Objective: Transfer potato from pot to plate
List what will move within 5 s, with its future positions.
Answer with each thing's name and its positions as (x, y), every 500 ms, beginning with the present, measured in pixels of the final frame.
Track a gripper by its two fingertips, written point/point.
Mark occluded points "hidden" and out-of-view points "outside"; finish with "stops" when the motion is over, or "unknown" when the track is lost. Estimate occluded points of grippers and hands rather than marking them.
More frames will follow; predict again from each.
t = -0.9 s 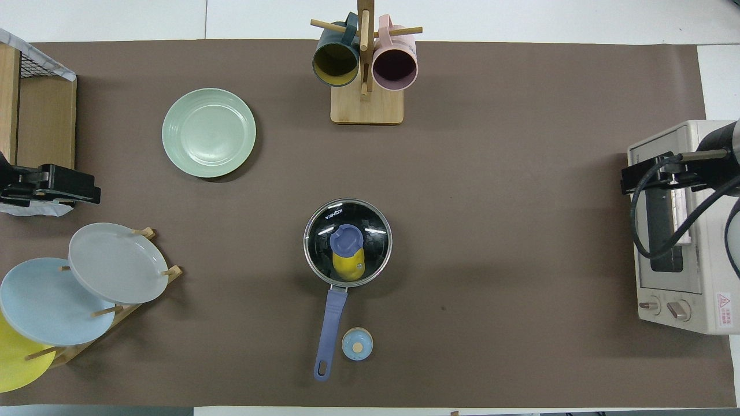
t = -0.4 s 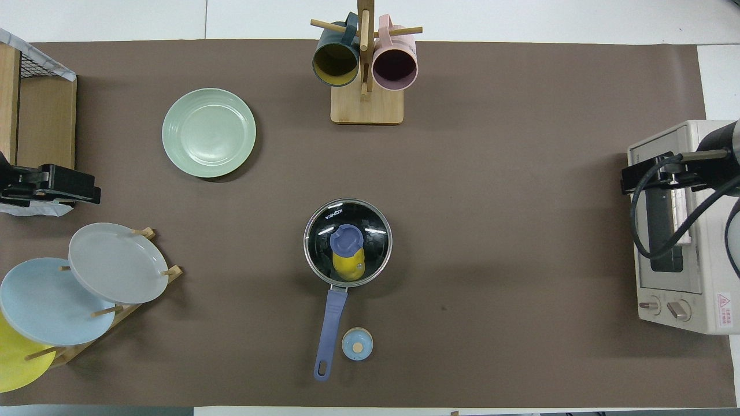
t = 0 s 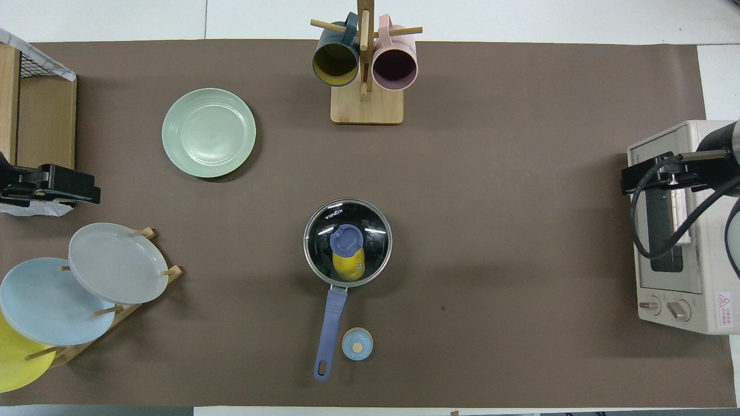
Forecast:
glass lid with blue knob: (348, 242) (348, 242) (348, 242) (348, 242) (348, 242) (348, 242) (348, 242) (350, 239) (384, 210) (430, 185) (498, 173)
robot's left gripper: (91, 194)/(24, 198) (91, 194)/(24, 198) (92, 194)/(25, 198) (93, 194)/(26, 198) (93, 194)/(26, 198) (93, 194)/(26, 198) (91, 194)/(24, 198) (91, 194)/(24, 198) (102, 196)/(35, 197) (148, 205)/(83, 206) (324, 237)/(274, 246)
robot's right gripper: (692, 184)/(626, 187) (664, 180)/(599, 187) (507, 174)/(444, 178) (358, 215)/(307, 218) (368, 225)/(320, 228) (369, 243)/(323, 248) (367, 243)/(323, 248) (362, 243)/(331, 247) (375, 227)/(343, 232) (451, 174)/(419, 183) (523, 166)/(494, 176)

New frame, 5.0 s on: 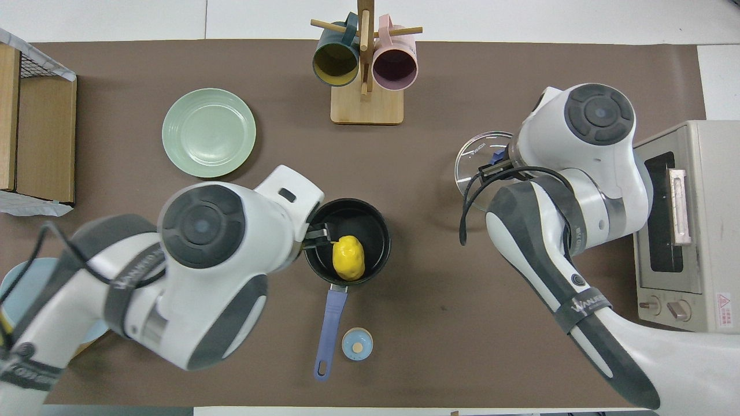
glass lid with blue knob: (496, 172) (523, 185) stops
yellow potato: (348, 258) (348, 258) hidden hidden hidden hidden (261, 191) (176, 133) (195, 126) (208, 136) (211, 137)
robot's left gripper: (312, 233)/(261, 242) (362, 247)/(320, 257) (369, 255)/(328, 263) (372, 258)/(331, 266) (365, 258)/(340, 263) (358, 251)/(332, 256) (279, 194)/(247, 202) (182, 132)/(154, 135) (207, 129)/(181, 130) (217, 137)/(185, 137) (153, 116)/(101, 119)
robot's right gripper: (518, 166)/(488, 176) (547, 179)/(520, 189) (557, 177)/(518, 191) (625, 155)/(570, 169) (693, 188)/(626, 194) (704, 188)/(637, 191) (707, 187)/(640, 191) (707, 186)/(641, 188) stops

